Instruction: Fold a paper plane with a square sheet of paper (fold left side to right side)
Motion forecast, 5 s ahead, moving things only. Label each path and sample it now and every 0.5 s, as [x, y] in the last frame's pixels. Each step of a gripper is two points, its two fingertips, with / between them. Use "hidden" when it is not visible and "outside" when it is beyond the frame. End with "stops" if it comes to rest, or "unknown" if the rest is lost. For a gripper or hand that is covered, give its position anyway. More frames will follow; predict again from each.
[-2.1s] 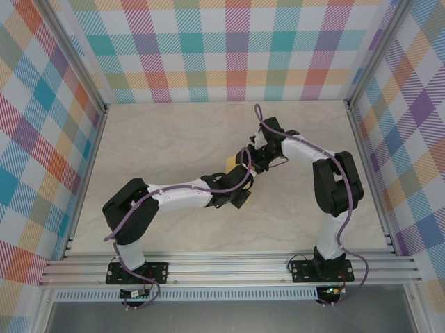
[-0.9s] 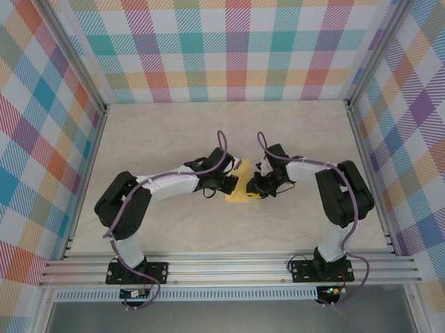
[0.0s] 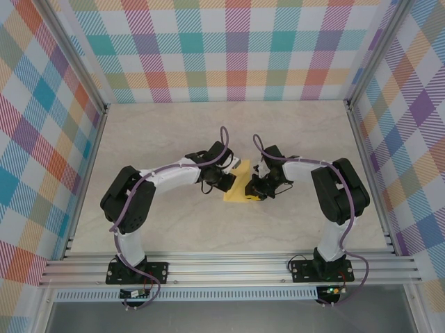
robot's right gripper: [245, 197]/[247, 198] [245, 197]/[247, 198] [245, 197]/[248, 198] [245, 197]/[248, 198] [245, 197]/[247, 198] [245, 197]/[248, 198] [245, 197]/[248, 198] [245, 197]/[248, 198] [245, 197]/[248, 198] [245, 191]/[248, 193] [240, 180]/[240, 181]

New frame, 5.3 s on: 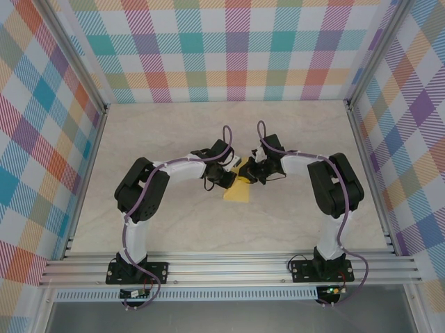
robot's left gripper: [230, 182]/[230, 182] [230, 182]/[230, 182] [230, 182]/[230, 182] [228, 181]/[231, 182] [228, 181]/[232, 183] [232, 191]/[236, 193] [230, 195]/[234, 197] [229, 197]/[233, 199] [227, 200]/[231, 202] [220, 205]/[224, 205] [227, 196]/[231, 196]

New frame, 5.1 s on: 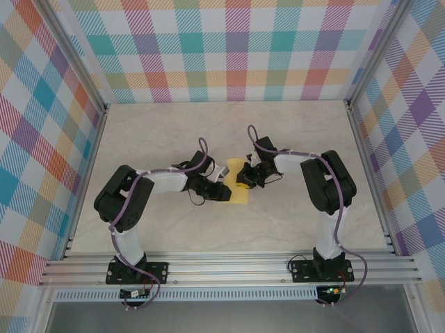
robot's left gripper: [226, 198]/[231, 198] [225, 200]/[227, 200] [225, 200]/[227, 200] [225, 200]/[227, 200] [224, 200]/[227, 200] [224, 200]/[227, 200] [224, 200]/[227, 201] [216, 204]/[222, 204] [221, 187]/[229, 188] [227, 183]/[229, 183] [224, 183]/[226, 183]
robot's right gripper: [237, 184]/[238, 185] [240, 181]/[240, 181] [230, 189]/[230, 189] [231, 193]/[231, 193] [233, 191]/[233, 191] [242, 184]/[242, 184] [248, 180]/[249, 180] [248, 178]/[250, 179] [252, 166]/[262, 169] [247, 176]/[256, 180] [237, 179]/[244, 182]

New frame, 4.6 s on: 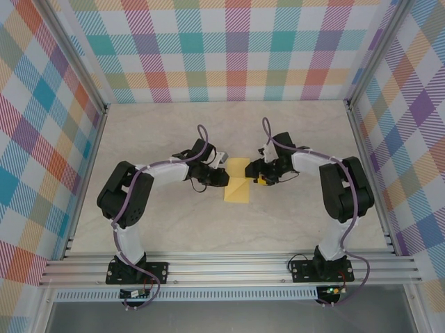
yellow paper sheet: [237, 180] [237, 180] [243, 164] [235, 142] [228, 123] hidden hidden [218, 173] stops
robot's left gripper: [226, 182]/[228, 183] [224, 182]/[226, 183] [203, 162]/[217, 159] [217, 140]/[223, 136] [221, 133]/[222, 132] [218, 142]/[219, 142] [207, 169]/[207, 169] [216, 175]/[218, 176] [228, 173]/[244, 176] [194, 175]/[209, 169] [200, 175]/[212, 167]
robot's right gripper: [244, 177]/[253, 181] [237, 179]/[242, 182] [244, 154]/[244, 154] [234, 128]/[235, 128] [232, 126]/[232, 126] [240, 128]/[245, 130] [276, 145]/[298, 153] [281, 152]/[304, 160] [271, 156]/[291, 164] [222, 158]/[237, 163] [215, 154]/[230, 159]

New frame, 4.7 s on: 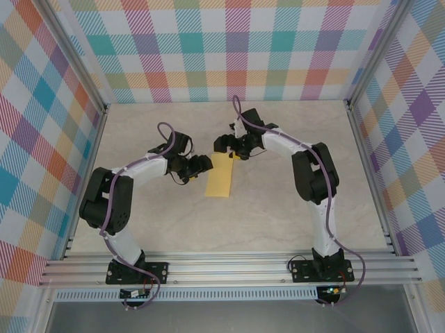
robot's left gripper: [197, 175]/[210, 169] [201, 177]/[213, 170] [205, 179]/[214, 173] [209, 177]/[215, 173] [209, 180]/[212, 178] [211, 177]/[211, 177] [213, 178]/[213, 178] [213, 180]/[213, 180] [213, 180]/[213, 180] [209, 181]/[213, 178] [215, 163]/[220, 159]
robot's right gripper: [215, 151]/[229, 156] [217, 157]/[231, 161] [219, 159]/[231, 162] [219, 159]/[231, 162] [217, 159]/[231, 161] [224, 162]/[239, 162] [220, 202]/[234, 190] [210, 200]/[221, 184] [214, 192]/[214, 191] [219, 192]/[219, 192] [220, 193]/[220, 193]

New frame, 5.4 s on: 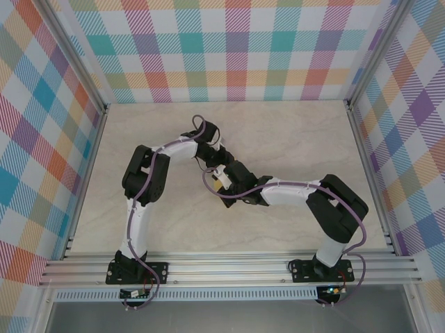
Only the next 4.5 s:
robot's left gripper: [230, 168]/[234, 166] [231, 171]/[234, 169] [231, 171]/[234, 169] [231, 171]/[234, 169] [231, 171]/[234, 169] [231, 171]/[234, 169] [231, 171]/[234, 169] [231, 171]/[234, 169] [228, 162]/[234, 159] [217, 168]/[220, 166]
robot's right gripper: [220, 193]/[220, 193] [225, 188]/[225, 188] [234, 181]/[234, 181] stops

